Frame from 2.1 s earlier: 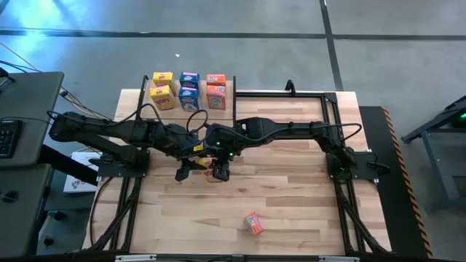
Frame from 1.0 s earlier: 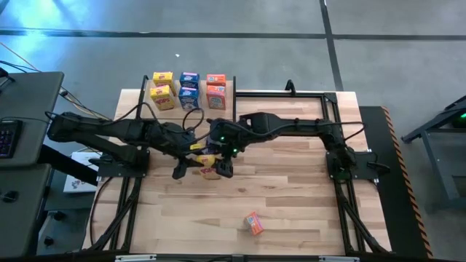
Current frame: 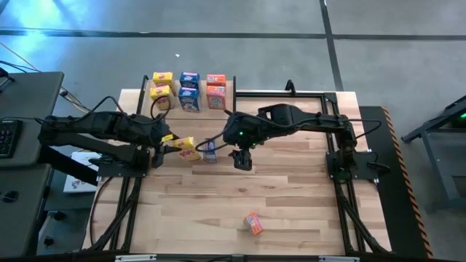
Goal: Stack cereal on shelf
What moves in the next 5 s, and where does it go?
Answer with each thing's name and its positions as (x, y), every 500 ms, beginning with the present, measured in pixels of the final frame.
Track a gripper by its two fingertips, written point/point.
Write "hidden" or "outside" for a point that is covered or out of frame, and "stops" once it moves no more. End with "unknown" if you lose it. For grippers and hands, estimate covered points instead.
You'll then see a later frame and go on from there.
yellow sugar box: (188, 149) (183, 143) (180, 140) (177, 138) (169, 131) (160, 123) (160, 120) (163, 116) (163, 111) (164, 108) (164, 106)
robot's left gripper: (182, 140)/(182, 149) (175, 135)/(176, 143) (171, 132)/(172, 140) (171, 132)/(172, 140) (170, 132)/(170, 140) (152, 119)/(155, 127) (155, 112)/(157, 120) (161, 108)/(163, 117) (160, 104)/(162, 112) (160, 100)/(161, 108) (161, 99)/(163, 107)
robot's right gripper: (229, 156)/(230, 143) (239, 153)/(240, 139) (246, 148)/(248, 134) (256, 141)/(259, 126) (271, 143)/(275, 130) (273, 147)/(276, 135) (271, 149)/(274, 137) stops

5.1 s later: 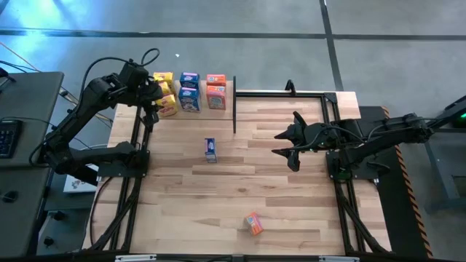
robot's left gripper: (161, 100)/(163, 107) (160, 100)/(162, 108) (158, 99)/(161, 107) (158, 99)/(161, 108) (153, 94)/(157, 106) (145, 92)/(152, 103) (149, 105)/(155, 116) (159, 108)/(164, 118) (158, 105)/(164, 115) (153, 106)/(159, 115) (155, 108)/(162, 117)

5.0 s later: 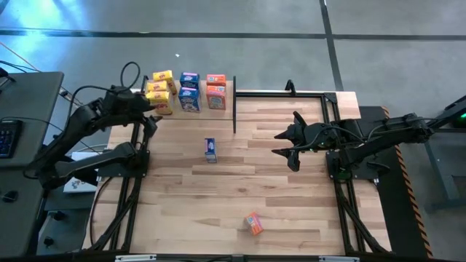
robot's left gripper: (155, 108)/(162, 117) (158, 91)/(165, 99) (165, 77)/(174, 83) (168, 65)/(179, 70) (170, 62)/(181, 66) (178, 68)/(188, 70) (175, 69)/(186, 71) (174, 71)/(185, 72) (173, 74)/(184, 75) stops

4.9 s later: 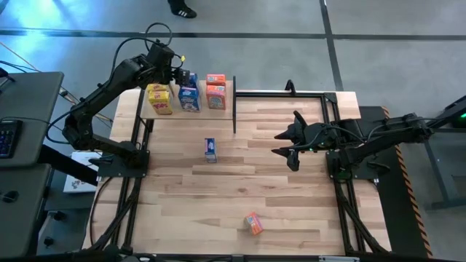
robot's left gripper: (170, 74)/(181, 76) (173, 74)/(184, 76) (175, 75)/(185, 77) (169, 70)/(180, 73) (174, 78)/(182, 84) (177, 98)/(183, 106) (179, 109)/(183, 118) (178, 108)/(183, 117) (178, 111)/(182, 121) (179, 121)/(183, 132) (180, 122)/(183, 133)
robot's right gripper: (271, 150)/(274, 139) (271, 150)/(274, 139) (271, 150)/(274, 139) (271, 150)/(274, 139) (270, 153)/(271, 142) (267, 155)/(268, 145) (265, 153)/(263, 142) (269, 152)/(264, 141) (264, 165)/(261, 152) (248, 181)/(254, 172) (246, 202)/(255, 196)

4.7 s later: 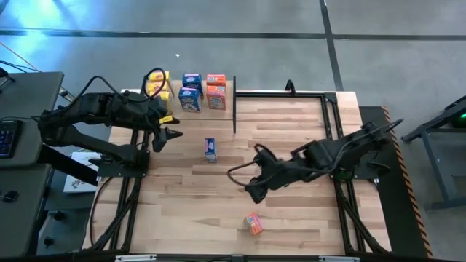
robot's right gripper: (245, 189)/(254, 181) (248, 208)/(258, 202) (254, 216)/(265, 211) (252, 220)/(263, 214) (251, 223)/(262, 217) (254, 226)/(264, 219) (254, 226)/(264, 218) (255, 225)/(265, 217) (252, 228)/(262, 220) stops

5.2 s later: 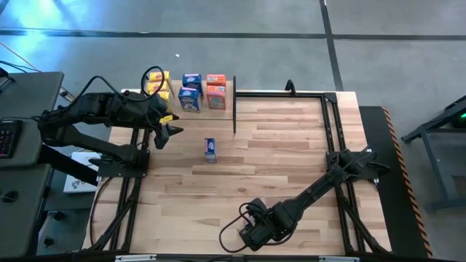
orange box: (254, 222) (254, 222) hidden hidden hidden hidden (221, 122) (219, 111) (219, 107) stops
robot's right gripper: (251, 229)/(261, 222) (252, 228)/(259, 222) (250, 228)/(255, 223) (239, 210)/(243, 204) (229, 170)/(232, 164) (227, 142)/(229, 135) (225, 131)/(224, 123) (225, 118)/(225, 111) (226, 114)/(226, 107) stops

